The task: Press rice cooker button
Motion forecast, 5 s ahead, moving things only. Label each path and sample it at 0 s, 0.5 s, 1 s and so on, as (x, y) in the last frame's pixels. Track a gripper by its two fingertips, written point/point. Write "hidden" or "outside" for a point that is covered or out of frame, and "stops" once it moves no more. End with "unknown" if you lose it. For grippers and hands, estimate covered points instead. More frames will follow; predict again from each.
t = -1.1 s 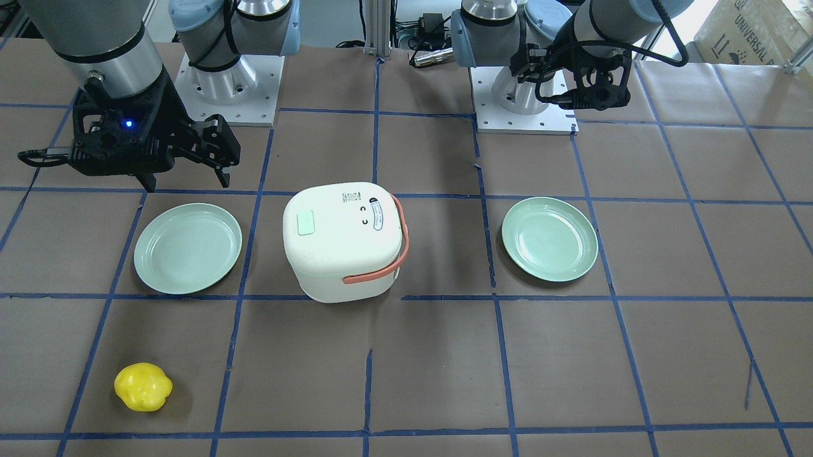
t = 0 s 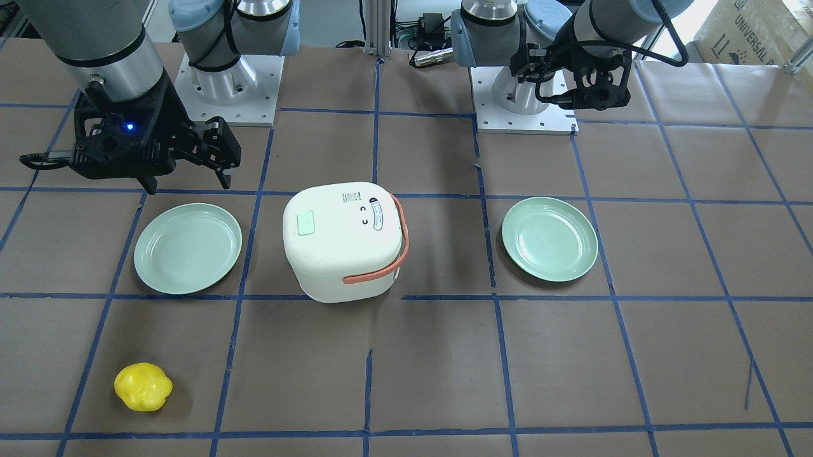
robot's right gripper: (227, 185)/(162, 190) (239, 183)/(217, 186) (277, 183)/(277, 183) (289, 194)/(289, 194) (292, 203)/(292, 203) (296, 210)/(296, 210) (307, 214)/(307, 214) stops

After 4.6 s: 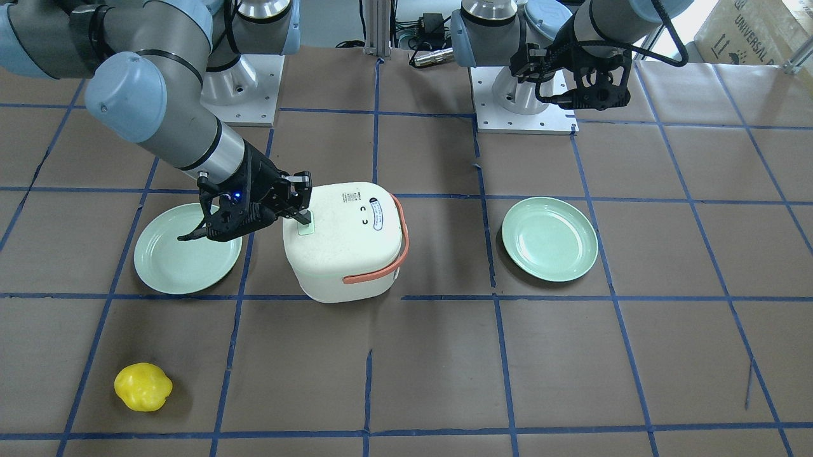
robot's right gripper: (307, 217)/(307, 217) (307, 218)/(307, 218) (307, 220)/(307, 220) (308, 222)/(308, 222) (307, 219)/(304, 221) (299, 211)/(263, 223) (273, 219)/(213, 232) (242, 223)/(175, 230) (238, 207)/(169, 214) (221, 206)/(151, 209) (222, 204)/(153, 204)

